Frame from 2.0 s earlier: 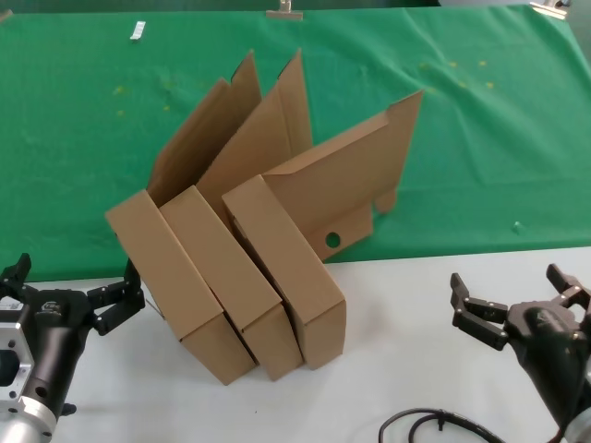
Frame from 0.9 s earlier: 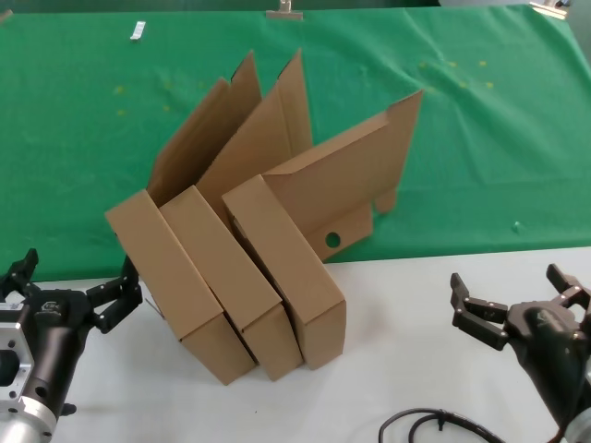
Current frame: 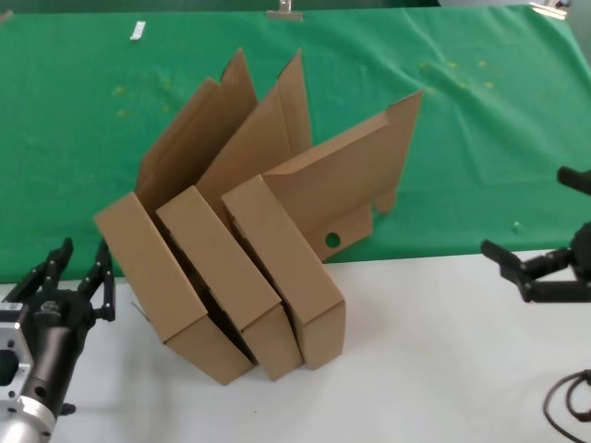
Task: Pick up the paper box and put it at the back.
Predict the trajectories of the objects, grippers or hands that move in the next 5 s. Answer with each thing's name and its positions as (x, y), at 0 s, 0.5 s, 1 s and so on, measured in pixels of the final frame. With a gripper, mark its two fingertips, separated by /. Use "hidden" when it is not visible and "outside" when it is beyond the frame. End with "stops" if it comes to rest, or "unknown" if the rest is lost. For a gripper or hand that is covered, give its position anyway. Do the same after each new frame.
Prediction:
brown cardboard box with open lid: (314, 219) (314, 219) (314, 219) (312, 219) (309, 216) (310, 213) (314, 219) (314, 219) (314, 219) (314, 219) (333, 219)
robot's left gripper: (78, 265)/(119, 266) (92, 263)/(106, 264) (96, 263)/(103, 263) (96, 263)/(103, 263) (96, 263)/(103, 263) (96, 263)/(103, 263) (96, 263)/(103, 263) (94, 263)/(105, 263) (86, 264)/(112, 264) (65, 268)/(129, 269) (48, 273)/(140, 275)
robot's right gripper: (487, 250)/(563, 177) (445, 308)/(475, 212) (403, 351)/(408, 257) (377, 387)/(370, 303) (345, 374)/(345, 322) (346, 323)/(346, 304) (361, 330)/(361, 310) (349, 334)/(353, 299) (334, 348)/(340, 296) (322, 350)/(328, 302) (317, 334)/(321, 308)

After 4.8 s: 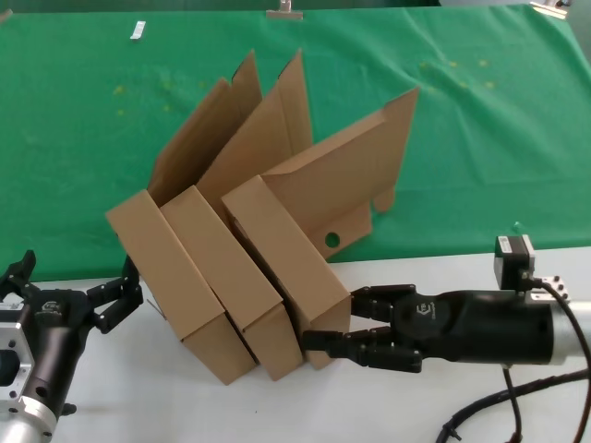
brown cardboard box with open lid: (315, 218) (361, 221) (445, 190) (524, 140) (578, 61) (571, 79) (563, 97) (545, 107) (526, 118) stops
robot's right gripper: (318, 343)/(322, 307) (314, 321)/(316, 306) (359, 298)/(360, 289) (484, 215)/(484, 207) (572, 128)/(573, 121) (565, 157)/(566, 151) (534, 184)/(535, 178) (517, 203)/(518, 190) (505, 207)/(511, 176) (538, 156)/(567, 92) outside

